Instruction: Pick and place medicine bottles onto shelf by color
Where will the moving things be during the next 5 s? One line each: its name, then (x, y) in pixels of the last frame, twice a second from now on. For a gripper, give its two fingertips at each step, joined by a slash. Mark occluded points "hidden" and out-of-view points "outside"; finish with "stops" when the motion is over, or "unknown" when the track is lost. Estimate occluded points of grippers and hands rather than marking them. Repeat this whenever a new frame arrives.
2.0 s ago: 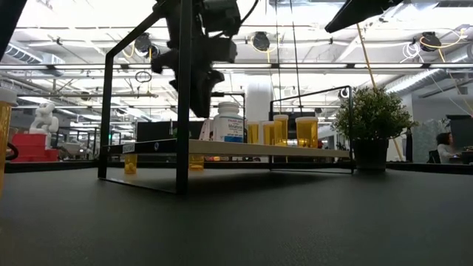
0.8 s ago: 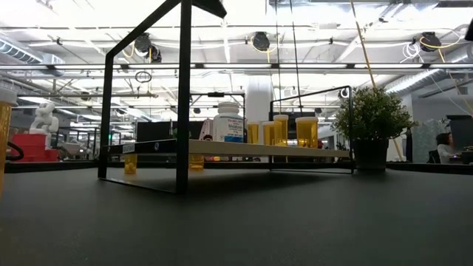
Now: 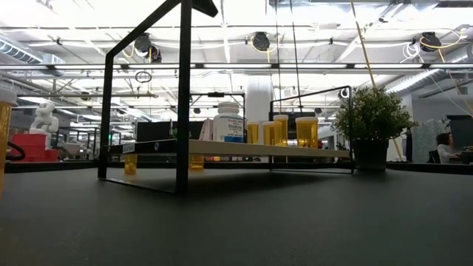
white melatonin bottle: hidden hidden hidden (392, 96) (328, 49) (266, 31) (252, 72) (253, 100) (258, 112) (259, 120) (257, 120)
left gripper: (215, 17)/(209, 14) (217, 21)/(211, 18) (217, 23)/(211, 21) (204, 31)/(198, 28) (182, 38)/(177, 36) (165, 48)/(160, 46) (157, 54)/(152, 52) (158, 53)/(153, 52) stops
right gripper: outside outside outside (389, 98)/(416, 105) (322, 44)/(345, 61) (256, 25)/(279, 43) (241, 72)/(268, 80) (242, 104)/(270, 106) (246, 119)/(273, 120) (248, 127)/(274, 128) (245, 125)/(272, 127)

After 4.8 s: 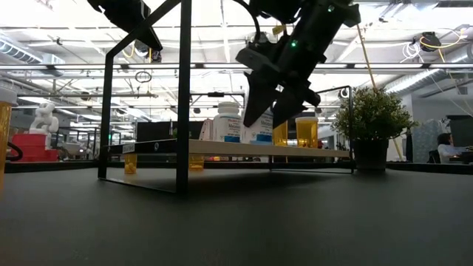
left gripper: (161, 51)/(156, 50) (161, 51)/(156, 50) (161, 51)/(156, 50) (161, 51)/(156, 50) (161, 51)/(156, 50) (161, 51)/(156, 50) (160, 50)/(155, 49) (152, 50)/(147, 49) (137, 69)/(133, 67) (132, 91)/(134, 90) (127, 114)/(135, 112)
right gripper: (246, 126)/(273, 128) (242, 124)/(271, 126) (245, 125)/(272, 127) (247, 126)/(273, 128) (247, 126)/(273, 128) (246, 118)/(273, 123) (252, 78)/(273, 90) (286, 31)/(291, 47) (315, 32)/(313, 42) (317, 35)/(316, 43) (319, 38)/(319, 45)

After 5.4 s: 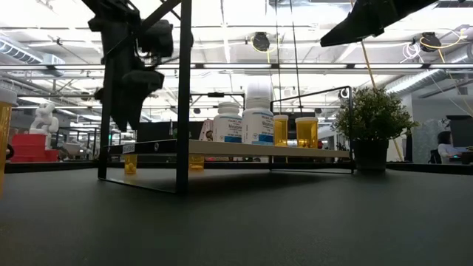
slim amber pill bottle: (130, 157) (130, 157) (130, 157) (130, 157) (131, 149) (148, 113) (174, 76) (190, 95) (195, 110) (194, 123) (199, 124)
left gripper: (123, 132)/(135, 130) (125, 140)/(137, 138) (126, 146)/(138, 145) (127, 149)/(136, 147) (131, 142)/(136, 140) (151, 106)/(149, 104) (177, 69)/(170, 67) (193, 87)/(186, 86) (199, 104)/(192, 103) (197, 120)/(191, 118) (202, 120)/(195, 118)

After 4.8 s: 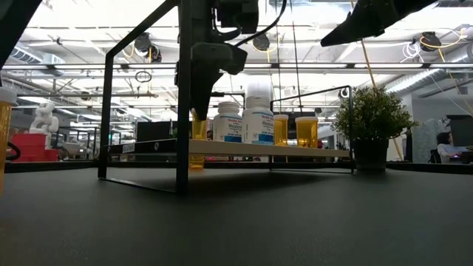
left gripper: (202, 120)/(195, 118) (202, 120)/(194, 118) (181, 79)/(174, 77) (160, 38)/(154, 36) (143, 4)/(137, 3) outside (9, 27)/(0, 22) (15, 55)/(0, 51) (26, 85)/(0, 83) (22, 111)/(0, 111) (9, 137)/(0, 137)
right gripper: (321, 41)/(321, 46) (321, 41)/(321, 46) (321, 40)/(321, 46) (321, 39)/(320, 45) (322, 37)/(320, 45) (324, 32)/(321, 45) (330, 23)/(323, 40) (336, 17)/(325, 35) stops

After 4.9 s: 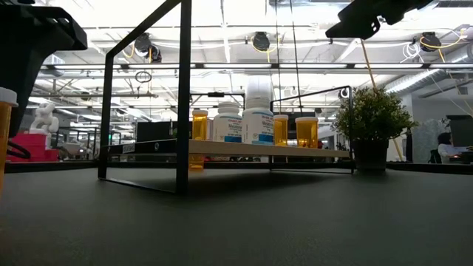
amber pill bottle with white cap: (1, 142) (1, 142) (12, 96) (22, 50) (28, 22) hidden (208, 22) (218, 66) (224, 106) (221, 120) (221, 121)
left gripper: (9, 137)/(0, 137) (9, 137)/(0, 137) outside outside outside outside outside (216, 64)/(221, 64) (222, 102)/(225, 101) (219, 114)/(222, 113) (220, 114)/(222, 113)
right gripper: (338, 16)/(326, 35) (338, 16)/(326, 35) (338, 16)/(326, 35) (338, 16)/(326, 35) (338, 16)/(326, 35) (340, 19)/(327, 37) (333, 28)/(326, 39) (323, 39)/(325, 43) stops

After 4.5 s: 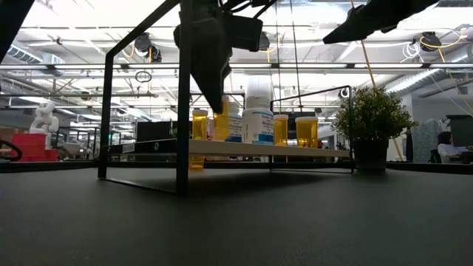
left gripper: (219, 114)/(222, 113) (220, 114)/(222, 113) (220, 113)/(222, 113) (223, 111)/(222, 110) (228, 106)/(224, 103) (237, 80)/(232, 77) (233, 68)/(233, 65) (216, 86)/(220, 82) (206, 103)/(214, 100) (199, 120)/(210, 118) (193, 133)/(206, 132)
right gripper: (323, 40)/(325, 44) (323, 40)/(325, 44) (323, 40)/(325, 44) (323, 40)/(325, 44) (323, 40)/(325, 44) (323, 40)/(325, 44) (322, 40)/(324, 44) (317, 45)/(321, 52) (311, 48)/(316, 55) (306, 50)/(310, 57) (300, 55)/(302, 62)

